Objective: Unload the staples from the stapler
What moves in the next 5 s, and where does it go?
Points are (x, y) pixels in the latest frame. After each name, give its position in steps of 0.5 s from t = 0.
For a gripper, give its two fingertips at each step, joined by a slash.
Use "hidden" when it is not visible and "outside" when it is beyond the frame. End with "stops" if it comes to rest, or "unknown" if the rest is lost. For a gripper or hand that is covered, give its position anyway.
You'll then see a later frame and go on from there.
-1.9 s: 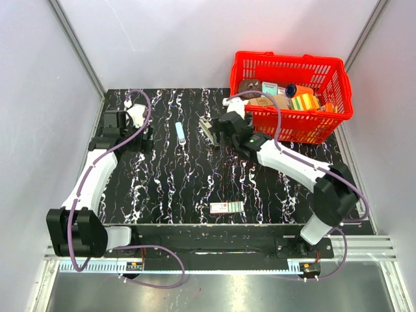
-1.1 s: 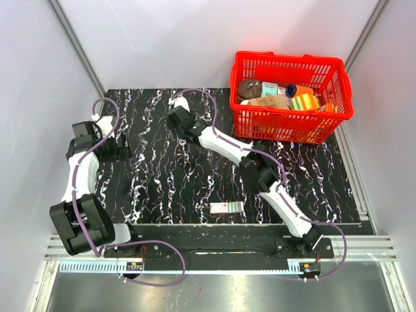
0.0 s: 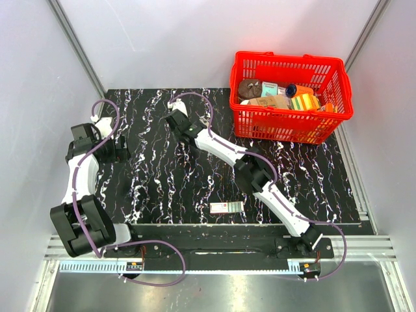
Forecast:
light blue stapler: hidden hidden (170, 151) (164, 152) (162, 152) (165, 157) (167, 164) (176, 179) (176, 169) (166, 157) (164, 155)
left gripper: (128, 160)/(121, 161) (131, 160)/(124, 162) (154, 168)/(146, 171) (165, 170)/(156, 175) (164, 169)/(154, 174) (160, 169)/(155, 172) (152, 166)/(149, 169) (139, 165)/(135, 167) (153, 162)/(146, 167) (165, 171)/(154, 177) (162, 170)/(154, 176)
right gripper: (177, 139)/(184, 137) (177, 140)/(183, 138) (172, 150)/(176, 145) (164, 156)/(168, 150) (162, 157)/(166, 151) (165, 165)/(167, 158) (169, 174)/(170, 166) (182, 185)/(178, 177) (180, 176)/(178, 169) (166, 164)/(168, 157) (163, 164)/(166, 157)

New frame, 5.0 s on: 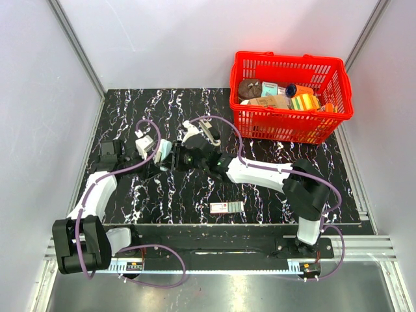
light blue stapler: (164, 155) (167, 161) (169, 168) (171, 175) (167, 173) stops
beige and black stapler: (210, 131) (210, 131) (210, 131) (210, 131) (210, 131) (210, 131) (210, 131) (210, 131) (209, 132) (206, 137) (198, 141)
left gripper: (162, 170)/(153, 176) (155, 165)/(151, 168) (149, 160)/(146, 163) (142, 161)/(137, 165) (142, 151)/(133, 158) (144, 147)/(134, 156) (155, 146)/(144, 155) (159, 146)/(149, 155) (165, 146)/(154, 155) (172, 148)/(162, 156) (185, 153)/(175, 158)
right gripper: (163, 164)/(166, 157) (166, 172)/(169, 164) (172, 182)/(170, 174) (175, 185)/(173, 178) (166, 179)/(172, 176) (161, 175)/(174, 171) (195, 129)/(208, 126) (205, 128)/(215, 126) (205, 132)/(213, 130) (202, 138)/(210, 137) (195, 145)/(202, 144)

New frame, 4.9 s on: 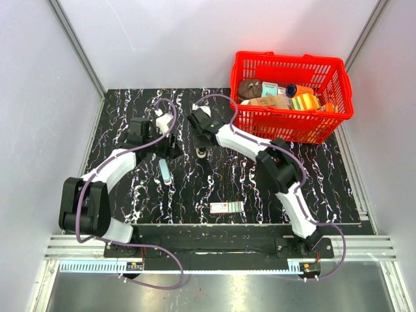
beige and black stapler: (200, 142) (194, 137) (193, 135) (194, 135) (196, 138) (203, 148) (209, 154) (210, 136) (212, 139) (214, 145) (214, 146)
left gripper: (183, 153)/(173, 159) (192, 153)/(181, 158) (194, 155)/(183, 159) (192, 153)/(186, 156) (188, 152)/(185, 155) (190, 146)/(188, 149) (193, 143)/(191, 147) (192, 153)/(185, 160) (186, 153)/(176, 159) (181, 159)/(169, 164) (176, 161)/(164, 166)
right gripper: (196, 145)/(204, 144) (192, 146)/(196, 141) (191, 147)/(195, 141) (193, 150)/(196, 144) (196, 156)/(199, 149) (204, 168)/(207, 161) (215, 178)/(217, 171) (215, 161)/(220, 158) (214, 155)/(220, 153) (215, 155)/(223, 153) (211, 150)/(223, 149)

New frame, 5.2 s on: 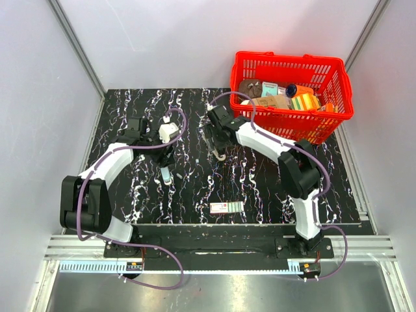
left gripper: (174, 162)/(162, 167) (172, 163)/(161, 168) (172, 163)/(160, 168) (170, 163)/(159, 168) (167, 162)/(155, 168) (162, 161)/(151, 166) (157, 159)/(146, 165) (157, 159)/(145, 164) (161, 160)/(150, 166) (175, 167)/(163, 172) (179, 173)/(167, 178)
right gripper: (209, 148)/(223, 148) (211, 190)/(222, 184) (222, 216)/(229, 209) (218, 215)/(225, 208) (210, 203)/(216, 196) (190, 181)/(197, 176) (184, 178)/(191, 174) (179, 179)/(186, 177) (191, 177)/(195, 175) (201, 174)/(206, 173) (205, 186)/(211, 182)

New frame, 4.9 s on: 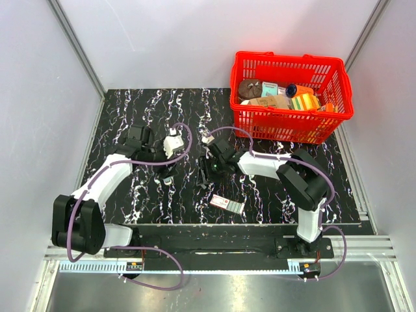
left gripper: (177, 173)/(164, 178) (193, 175)/(184, 179) (205, 162)/(198, 169) (207, 153)/(203, 154) (210, 149)/(205, 148) (213, 146)/(209, 145) (215, 144)/(211, 143) (215, 139)/(212, 139) (206, 126)/(204, 128) (209, 118)/(209, 121) (209, 119)/(208, 122)
right gripper: (203, 187)/(208, 183) (220, 177)/(226, 174) (237, 178)/(242, 175) (236, 169)/(244, 174) (236, 168)/(245, 174) (237, 168)/(246, 174) (237, 168)/(246, 174) (238, 165)/(246, 171) (230, 151)/(237, 158) (215, 135)/(218, 141) (210, 123)/(212, 129)

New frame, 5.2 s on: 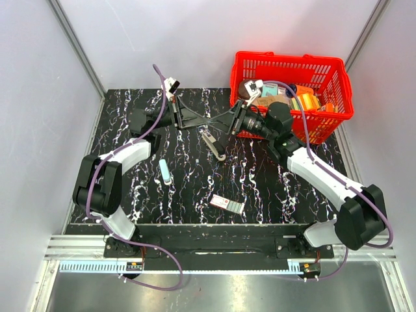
left gripper: (209, 120)/(208, 122) (208, 120)/(207, 122) (208, 120)/(207, 122) (208, 119)/(207, 122) (207, 117)/(207, 120) (207, 117)/(207, 120) (207, 117)/(207, 120) (207, 117)/(207, 120) (206, 118)/(206, 122) (214, 143)/(207, 148) (222, 166)/(210, 170)
right gripper: (209, 119)/(209, 125) (207, 121)/(208, 125) (207, 122)/(208, 125) (207, 123)/(208, 128) (205, 126)/(207, 131) (205, 125)/(207, 130) (205, 123)/(207, 128) (205, 122)/(206, 126) (207, 126)/(208, 129) (220, 165)/(222, 168) (229, 196)/(232, 198)

